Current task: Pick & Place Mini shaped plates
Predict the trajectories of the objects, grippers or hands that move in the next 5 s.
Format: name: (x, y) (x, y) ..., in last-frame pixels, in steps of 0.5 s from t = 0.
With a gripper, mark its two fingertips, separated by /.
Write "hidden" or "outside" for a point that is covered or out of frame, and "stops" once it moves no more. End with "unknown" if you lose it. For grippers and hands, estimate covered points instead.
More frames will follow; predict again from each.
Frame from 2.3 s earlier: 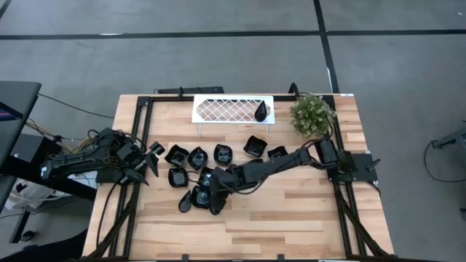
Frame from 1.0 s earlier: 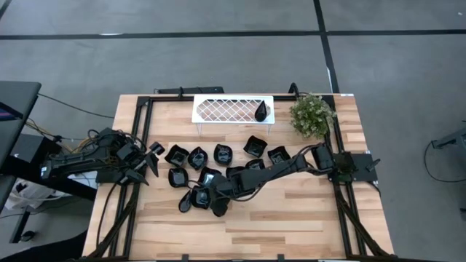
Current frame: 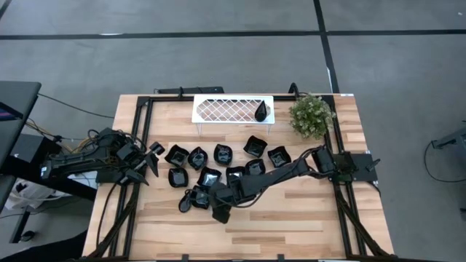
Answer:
right gripper: (215, 205)/(222, 206) (215, 205)/(222, 206) (216, 204)/(221, 205) (217, 202)/(220, 203) (218, 200)/(221, 200) (218, 198)/(221, 199) (216, 189)/(219, 190) (225, 163)/(228, 164) (241, 135)/(244, 136) (257, 111)/(260, 111) (265, 106)/(268, 107)

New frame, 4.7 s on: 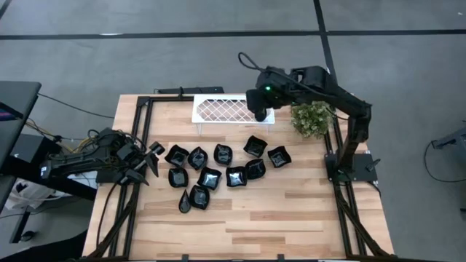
right gripper: (263, 103)/(266, 103) (266, 108)/(269, 108) (266, 107)/(269, 108) (268, 104)/(270, 105) (270, 105)/(273, 106) (269, 109)/(272, 109) (267, 110)/(270, 111) (264, 111)/(267, 112) stops

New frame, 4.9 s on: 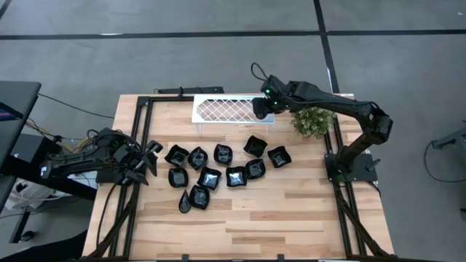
left gripper: (148, 185)/(157, 176) (148, 185)/(157, 176) (148, 185)/(157, 176) (148, 185)/(156, 176) (147, 185)/(156, 176) (147, 185)/(155, 176) (147, 185)/(155, 176) (149, 180)/(159, 171) (149, 178)/(159, 171) (156, 180)/(166, 173) (165, 181)/(176, 176)
right gripper: (264, 112)/(267, 113) (264, 113)/(267, 113) (263, 113)/(267, 114) (262, 112)/(268, 114) (261, 112)/(269, 115) (261, 112)/(269, 115) (260, 119)/(270, 123) (270, 128)/(280, 137) (276, 146)/(283, 155) (289, 147)/(294, 154) (305, 142)/(307, 146)

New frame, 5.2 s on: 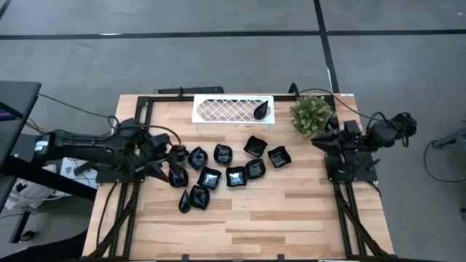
left gripper: (169, 182)/(180, 177) (174, 203)/(182, 202) (176, 204)/(185, 202) (183, 207)/(189, 202) (184, 206)/(189, 203) (183, 207)/(188, 203) stops
right gripper: (312, 140)/(312, 143) (303, 145)/(304, 148) stops

